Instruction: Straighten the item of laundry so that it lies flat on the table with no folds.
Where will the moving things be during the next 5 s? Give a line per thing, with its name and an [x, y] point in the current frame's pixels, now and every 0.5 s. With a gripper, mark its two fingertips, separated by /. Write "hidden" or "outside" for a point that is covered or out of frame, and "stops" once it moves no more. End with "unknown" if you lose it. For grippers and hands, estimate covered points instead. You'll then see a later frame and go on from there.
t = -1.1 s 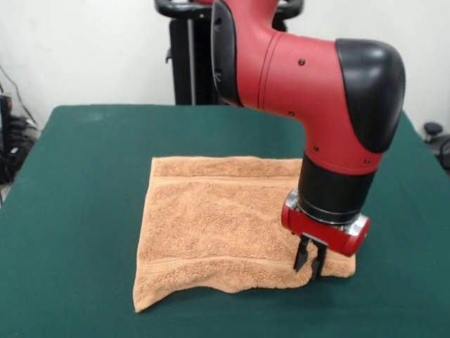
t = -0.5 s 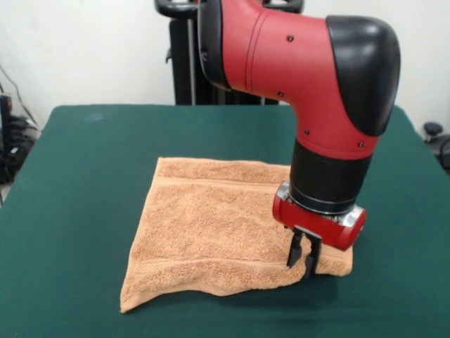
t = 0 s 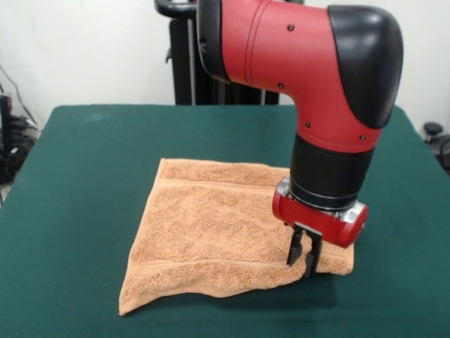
gripper: [305, 275]/[302, 274] [313, 280]/[294, 270] [318, 282]/[289, 267] [319, 281]/[289, 266] [290, 259]/[260, 243] [270, 267]/[242, 250] [265, 255]/[240, 239] [243, 220]/[222, 206] [197, 194]/[179, 182] [191, 194]/[173, 183] [203, 201]/[184, 191]

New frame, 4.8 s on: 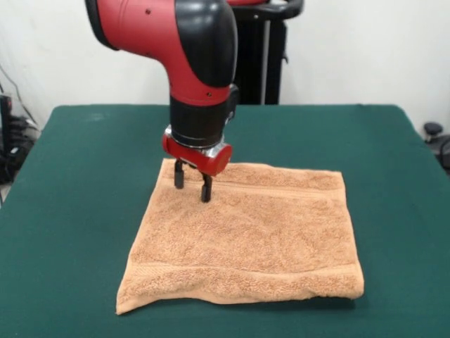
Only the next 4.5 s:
orange towel: [243, 235] [243, 235] [237, 232] [221, 223] [219, 222] stops
gripper: [203, 202]/[184, 191] [202, 202]/[183, 191] [191, 196]/[172, 187] [171, 186]/[152, 178] [167, 185]/[147, 177] [172, 187]/[152, 180] [183, 190]/[161, 183] [189, 183]/[166, 176] [183, 182]/[160, 175] [176, 180]/[152, 173]

